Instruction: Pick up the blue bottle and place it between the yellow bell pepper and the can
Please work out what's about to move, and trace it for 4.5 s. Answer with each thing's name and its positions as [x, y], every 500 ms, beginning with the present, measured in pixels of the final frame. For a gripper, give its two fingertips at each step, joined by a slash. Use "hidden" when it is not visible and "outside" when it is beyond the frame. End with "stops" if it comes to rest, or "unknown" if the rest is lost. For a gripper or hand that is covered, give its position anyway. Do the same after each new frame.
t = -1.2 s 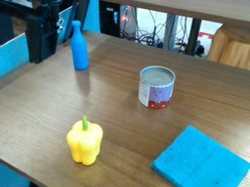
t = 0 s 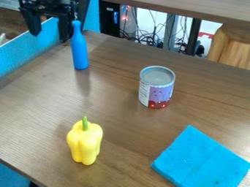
blue bottle: [79, 48] [79, 48] [79, 48] [77, 48] [74, 42] [96, 48] [132, 67] [145, 95] [141, 101] [138, 106]
black robot gripper: [35, 35]/[64, 41] [46, 33]/[74, 38] [57, 31]/[83, 36] [62, 29]/[82, 33] [63, 21]/[76, 25] [85, 24]/[98, 28] [123, 41]/[136, 45] [136, 65]/[152, 71] [122, 55]/[149, 63] [112, 46]/[146, 56]

